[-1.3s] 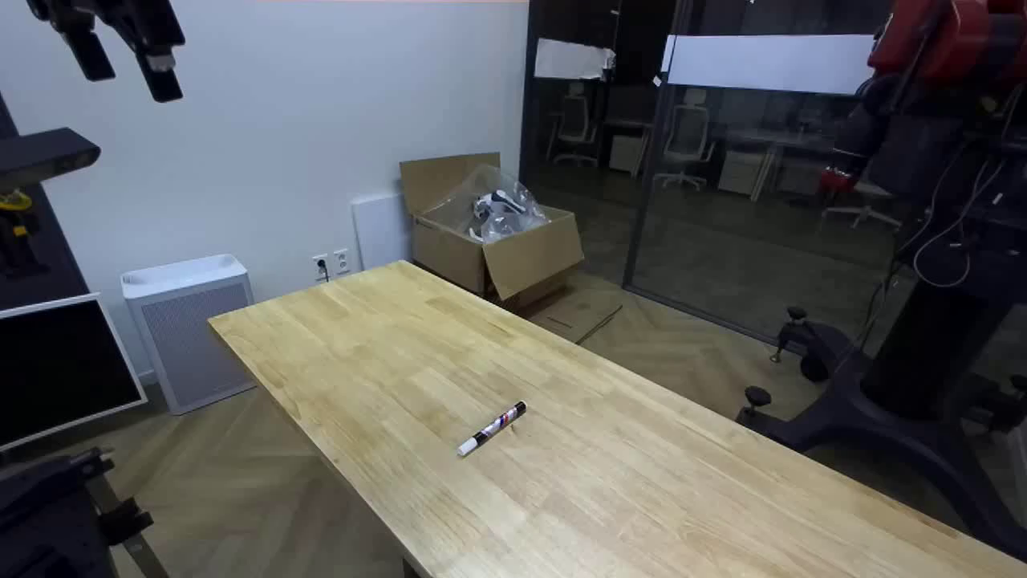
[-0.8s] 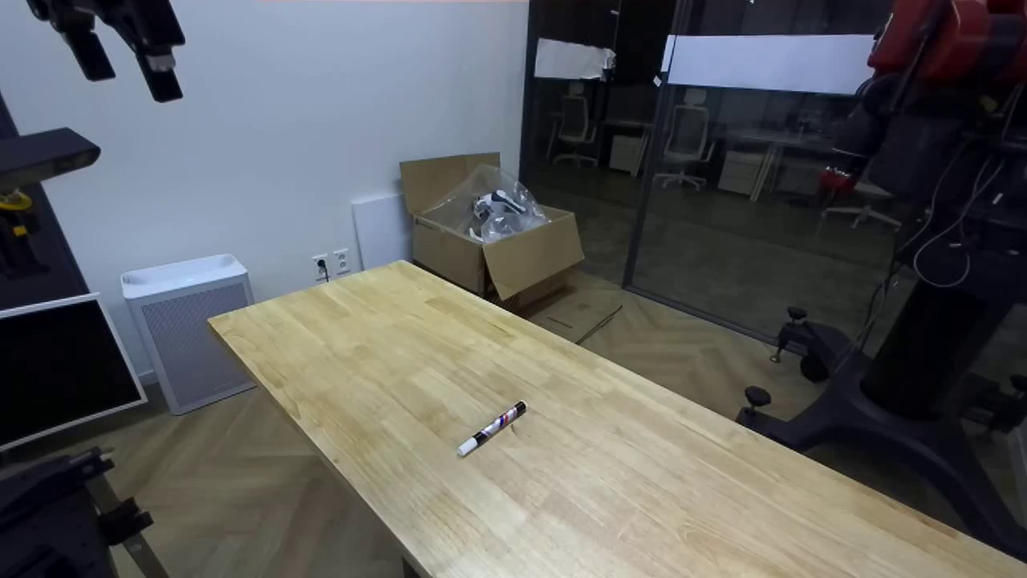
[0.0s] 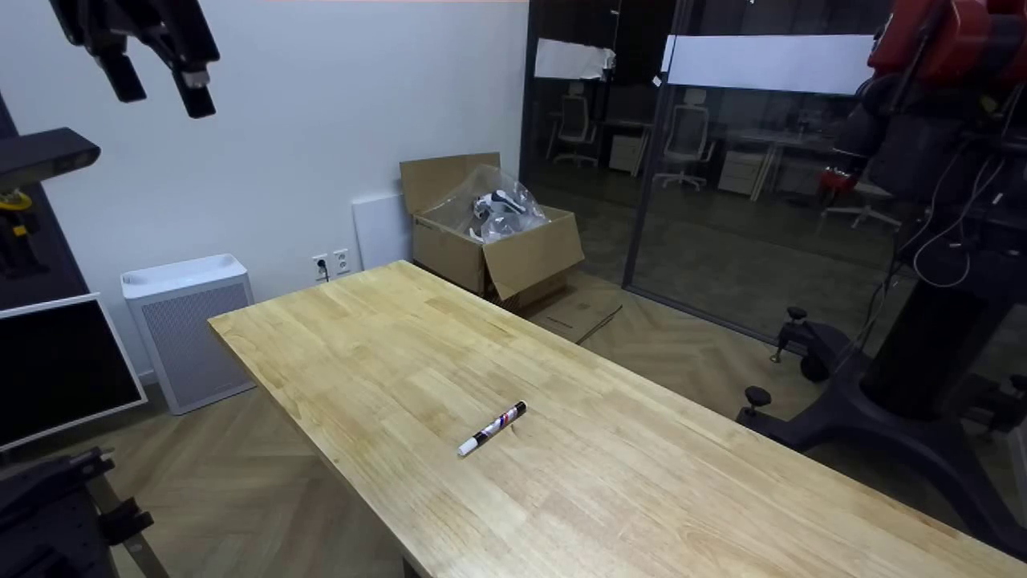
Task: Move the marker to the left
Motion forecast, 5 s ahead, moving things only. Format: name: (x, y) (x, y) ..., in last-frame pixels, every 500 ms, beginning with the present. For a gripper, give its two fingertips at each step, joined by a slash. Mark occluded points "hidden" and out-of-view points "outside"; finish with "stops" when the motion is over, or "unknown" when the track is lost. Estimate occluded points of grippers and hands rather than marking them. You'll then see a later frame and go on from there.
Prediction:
gripper: (199, 109)/(135, 94) (361, 171)/(295, 174) (395, 203)/(329, 202) (466, 260)/(403, 247) (512, 337)/(459, 310) (531, 355)/(482, 337) (526, 363)/(477, 346) (512, 409)/(464, 389) (511, 445)/(464, 422) (526, 440)/(480, 420) (525, 436)/(497, 424)

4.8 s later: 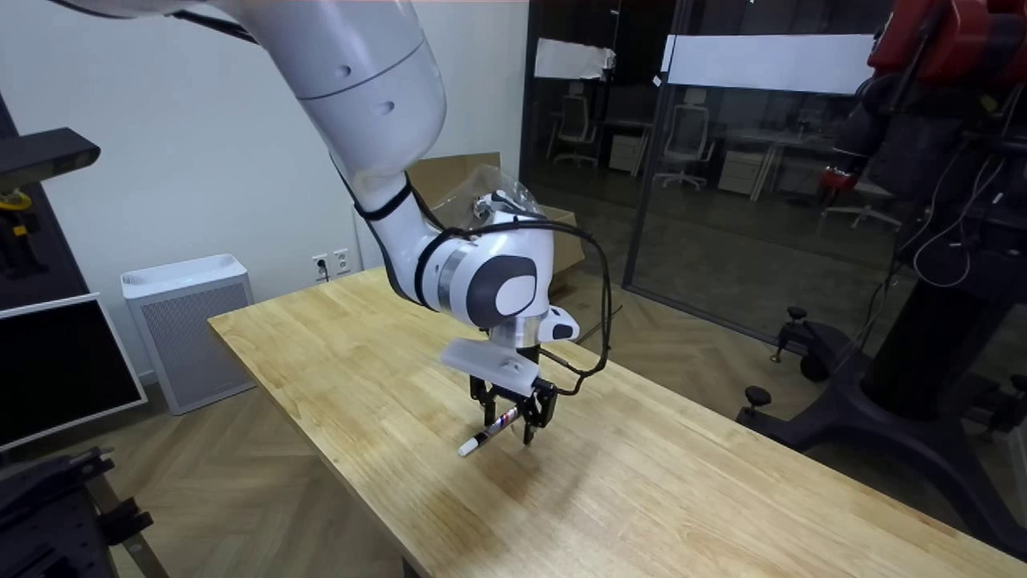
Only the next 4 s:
black and white marker: (491, 429) (500, 438) (482, 424) (449, 405) (425, 395) (406, 403) (384, 425) (389, 440) (391, 445)
gripper: (528, 439)/(491, 423) (521, 429)/(508, 424) (513, 420)/(504, 416) (461, 387)/(454, 384) (444, 385)/(436, 382) (434, 382)/(427, 378) (407, 416)/(400, 412) (416, 428)/(410, 423) (428, 430)/(407, 414)

